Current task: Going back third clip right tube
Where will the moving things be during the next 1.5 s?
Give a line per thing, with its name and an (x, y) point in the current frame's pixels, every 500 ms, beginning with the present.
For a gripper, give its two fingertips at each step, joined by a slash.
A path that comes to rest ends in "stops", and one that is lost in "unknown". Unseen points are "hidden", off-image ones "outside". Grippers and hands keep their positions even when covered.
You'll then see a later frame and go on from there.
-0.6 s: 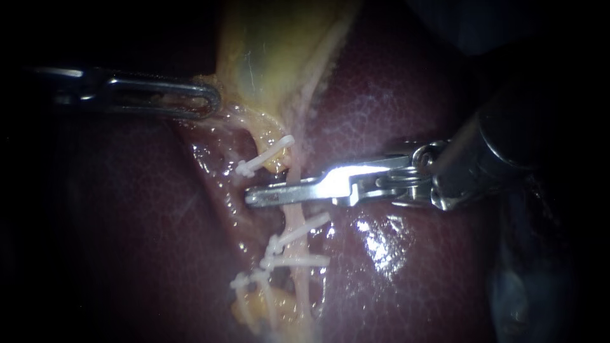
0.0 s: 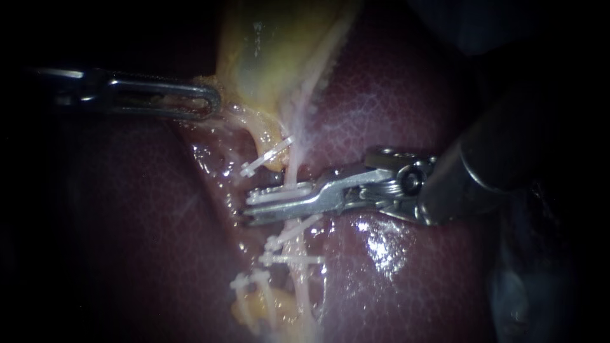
white surgical clip: (279, 193) (293, 194) (292, 196) (297, 199)
left gripper: (219, 96)/(217, 107) (216, 97)/(214, 108) (217, 97)/(215, 108) (238, 106)/(236, 117)
right gripper: (248, 198)/(244, 217) (312, 174)/(300, 227) (367, 159)/(370, 221) (380, 164)/(384, 229)

